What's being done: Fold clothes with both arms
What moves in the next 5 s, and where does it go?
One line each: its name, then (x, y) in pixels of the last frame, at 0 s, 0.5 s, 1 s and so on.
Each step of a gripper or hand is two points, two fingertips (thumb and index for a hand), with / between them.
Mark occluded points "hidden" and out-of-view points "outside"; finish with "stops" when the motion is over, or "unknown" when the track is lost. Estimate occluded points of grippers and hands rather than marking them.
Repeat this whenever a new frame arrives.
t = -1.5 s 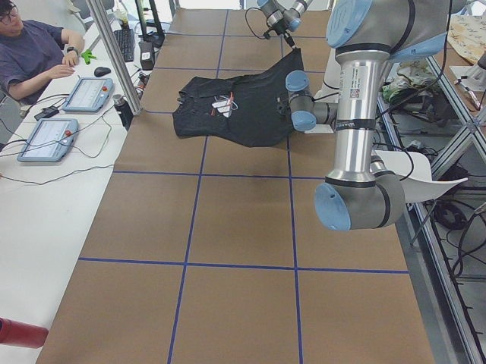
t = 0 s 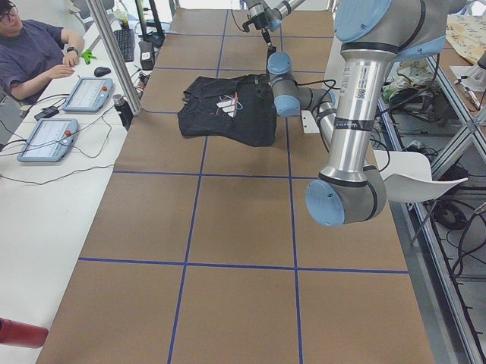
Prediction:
black T-shirt: (232, 108) (227, 107) (223, 106) (218, 105) (217, 104) stops
robot's left gripper: (267, 105)/(267, 105) (244, 111)/(244, 111) (227, 113)/(227, 113) (217, 117)/(217, 117) (207, 129)/(207, 128) (202, 125)/(202, 125) (201, 121)/(201, 121) (201, 122)/(201, 121) (196, 121)/(196, 121) (194, 125)/(194, 125) (193, 125)/(193, 125)
robot's right gripper: (264, 47)/(264, 47) (242, 51)/(242, 51) (225, 51)/(225, 51) (215, 53)/(215, 53) (211, 55)/(211, 55) (206, 56)/(206, 56) (205, 59)/(205, 59) (204, 58)/(204, 58) (201, 54)/(201, 54) stops

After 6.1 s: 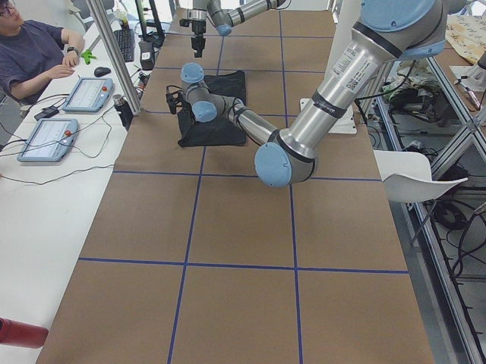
black T-shirt: (214, 109) (214, 109) (214, 109) (214, 109) (214, 109) (214, 109) (220, 110) (229, 111) (242, 111) (246, 110) (247, 110)
hand on the left: (69, 66)/(75, 71) (67, 64)/(73, 69) (63, 60)/(69, 65) (36, 33)/(39, 31) (16, 9)/(17, 2) (39, 13)/(42, 6) (18, 32)/(17, 27) (12, 41)/(9, 37) (15, 45)/(12, 42) stops
hand on the right: (64, 62)/(68, 67) (64, 62)/(69, 67) (64, 62)/(70, 68) (64, 63)/(69, 69) (63, 65)/(67, 71) (61, 66)/(64, 73) (51, 79)/(51, 86) (47, 84)/(43, 90) (45, 85)/(40, 89) stops
robot's left gripper: (195, 124)/(192, 114) (196, 123)/(191, 107) (196, 119)/(192, 102) (197, 117)/(192, 100) (197, 117)/(192, 100) (197, 118)/(193, 101) (197, 120)/(192, 103) (197, 124)/(193, 107) (198, 124)/(193, 107) (201, 123)/(197, 106) (216, 136)/(212, 120)
robot's right gripper: (198, 57)/(202, 57) (203, 55)/(209, 55) (226, 66)/(232, 64) (235, 71)/(240, 69) (238, 73)/(242, 71) (244, 72)/(244, 72) (256, 76)/(256, 76) (282, 79)/(282, 79) (301, 83)/(301, 82) (288, 79)/(290, 78) (264, 71)/(268, 72)

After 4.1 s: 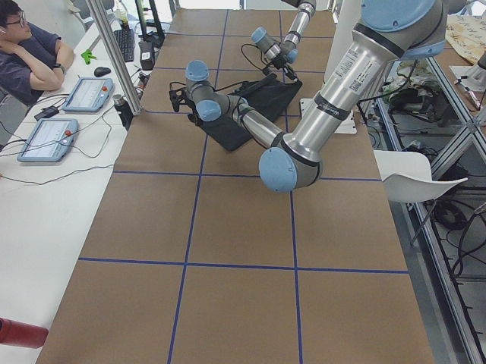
robot's left gripper: (198, 124)/(194, 107) (205, 125)/(201, 108) (221, 142)/(216, 126) (229, 151)/(225, 135) (234, 151)/(230, 137) (234, 152)/(231, 140) (234, 152)/(231, 141) (233, 148)/(232, 143) (233, 145)/(233, 145) (225, 147)/(225, 147) (208, 147)/(208, 147)
robot's right gripper: (302, 82)/(302, 82) (280, 76)/(282, 76) (259, 70)/(263, 71) (252, 68)/(256, 69) (250, 67)/(255, 69) stops

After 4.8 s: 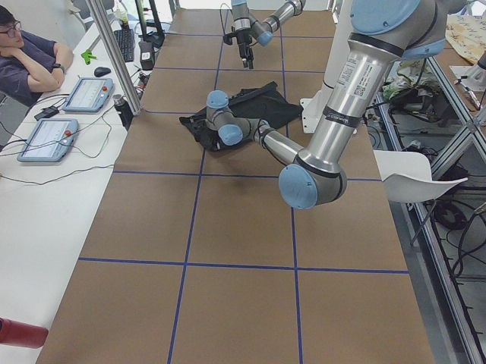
black T-shirt: (243, 115) (236, 116) (229, 116) (226, 116) stops
robot's left gripper: (214, 149)/(214, 149) (196, 139)/(196, 138) (182, 127)/(182, 127) (174, 124)/(174, 123) (172, 124)/(171, 119) (170, 124)/(168, 108) (179, 137)/(178, 120) (186, 146)/(186, 129) (192, 154)/(193, 136) (195, 157)/(195, 139) (196, 158)/(196, 139)
robot's right gripper: (248, 66)/(253, 68) (245, 65)/(251, 67) (243, 63)/(249, 65) (243, 62)/(248, 64) (243, 62)/(248, 64) (240, 60)/(245, 62) (235, 62)/(240, 64) (236, 69)/(238, 69) (239, 75)/(239, 71) (250, 82)/(249, 73) (263, 91)/(260, 79)

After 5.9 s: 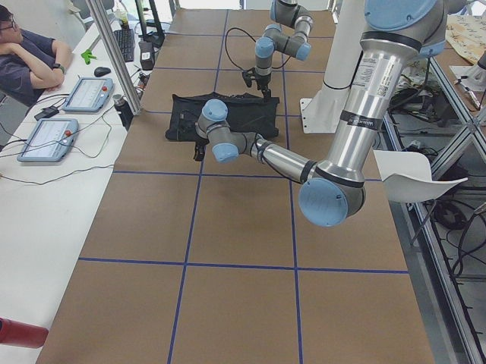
robot's right gripper: (267, 100)/(261, 89) (266, 102)/(260, 90) (264, 103)/(258, 91) (263, 104)/(257, 92) (262, 105)/(256, 94) (260, 103)/(255, 92) (260, 103)/(255, 91) (259, 97)/(254, 86) (262, 88)/(258, 77) (260, 88)/(256, 77) (257, 96)/(252, 84)

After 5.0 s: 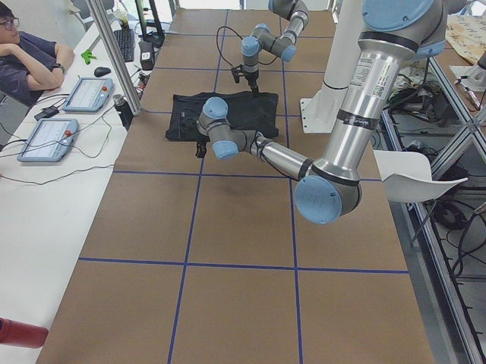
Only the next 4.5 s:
robot's right gripper: (257, 96)/(252, 84) (257, 97)/(253, 86) (254, 95)/(250, 84) (251, 91)/(247, 79) (249, 88)/(246, 77) (253, 91)/(249, 80) (257, 95)/(252, 84) (255, 95)/(251, 83) (252, 92)/(248, 81) (250, 87)/(246, 76)

